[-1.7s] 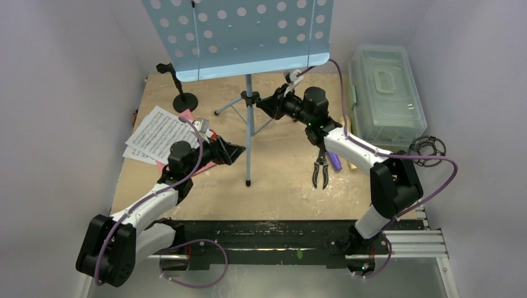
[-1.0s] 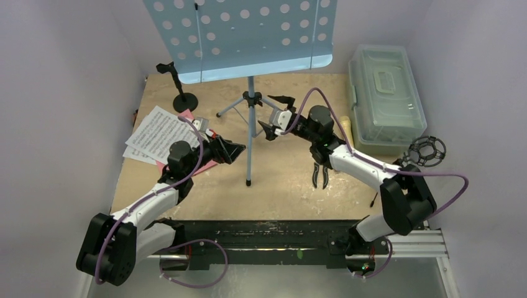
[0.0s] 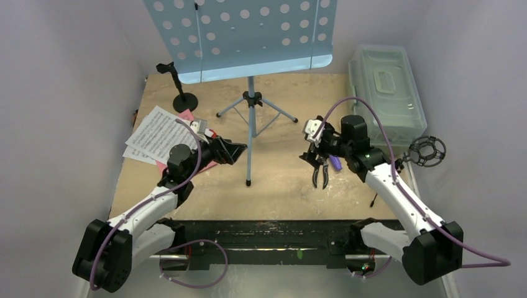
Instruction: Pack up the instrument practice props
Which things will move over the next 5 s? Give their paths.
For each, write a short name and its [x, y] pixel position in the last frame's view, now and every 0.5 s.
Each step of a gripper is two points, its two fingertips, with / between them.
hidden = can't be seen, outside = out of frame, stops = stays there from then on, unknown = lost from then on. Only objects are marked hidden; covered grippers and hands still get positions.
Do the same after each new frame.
light blue music stand: [244, 60] [244, 60] [244, 60] [244, 60] [248, 59] [256, 57] [261, 58] [255, 63] [254, 65] [245, 70] [243, 71]
robot's left gripper: [231, 141]/[246, 145] [234, 143]/[249, 146] [238, 137]/[256, 143] [246, 132]/[256, 134] [253, 129]/[255, 130] [257, 124]/[259, 125] [259, 123]/[261, 124] [257, 127]/[260, 129] [256, 129]/[258, 130] [246, 124]/[256, 129] [226, 125]/[246, 134]
robot's right gripper: [300, 155]/[310, 131] [300, 150]/[309, 128] [278, 126]/[286, 105] [267, 110]/[271, 99] [266, 109]/[267, 107] [266, 112]/[266, 110] [266, 115]/[267, 113] [264, 120]/[264, 118] [262, 122]/[263, 120] [258, 128]/[258, 126] [255, 132]/[256, 130]

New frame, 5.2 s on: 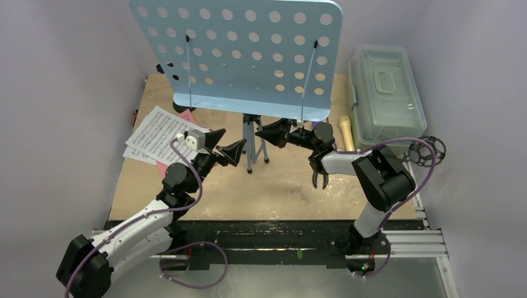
light blue music stand: [242, 71] [241, 71] [242, 69] [242, 69] [243, 69] [242, 68] [246, 64] [254, 60] [268, 56] [278, 53] [281, 51]
robot's left gripper: [225, 129]/[244, 138] [223, 122]/[243, 133] [230, 109]/[252, 121] [235, 98]/[259, 108] [238, 95]/[255, 98] [251, 94]/[254, 95] [252, 89]/[257, 90] [249, 80]/[254, 81] [260, 75]/[264, 77] [266, 72]/[269, 74] [267, 70]/[271, 72]
robot's right gripper: [256, 131]/[256, 129] [256, 131]/[257, 129] [256, 130]/[257, 128] [256, 130]/[257, 128] [256, 129]/[257, 127] [256, 129]/[256, 127] [257, 141]/[262, 118] [271, 151]/[273, 126] [290, 171]/[288, 145] [296, 172]/[295, 146] [297, 171]/[296, 144]

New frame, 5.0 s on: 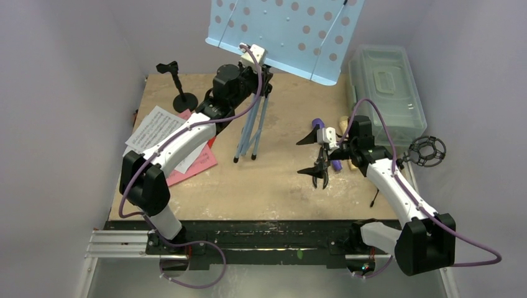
light blue music stand: [281, 51] [283, 51] [283, 51] [280, 53] [272, 57] [265, 62] [257, 76] [250, 99] [248, 111] [250, 115] [252, 117]
robot's left gripper: [268, 70]/[271, 72] [270, 72]/[273, 74] [270, 70]/[274, 72] [268, 79]/[271, 81] [259, 87]/[263, 88] [255, 93]/[259, 94] [253, 104]/[256, 104] [250, 118]/[254, 117] [249, 127]/[253, 126] [251, 130]/[254, 129] [260, 132]/[263, 129]

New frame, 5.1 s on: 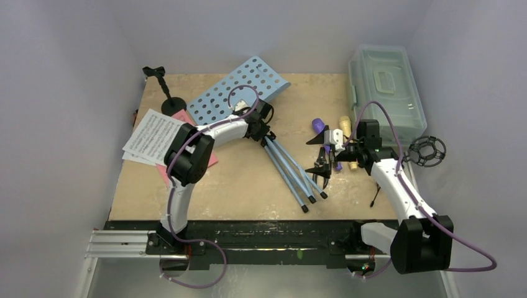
robot's left gripper: [262, 134]/[264, 132] [257, 128]/[271, 114] [252, 128]/[267, 120] [223, 107]/[244, 112] [187, 96]/[215, 103] [185, 98]/[213, 105] [188, 105]/[215, 113] stops
robot's right gripper: [305, 170]/[306, 144] [309, 168]/[311, 143] [313, 167]/[316, 141] [323, 149]/[332, 122] [339, 117]/[360, 93] [346, 110]/[363, 86] [344, 117]/[356, 95] stops

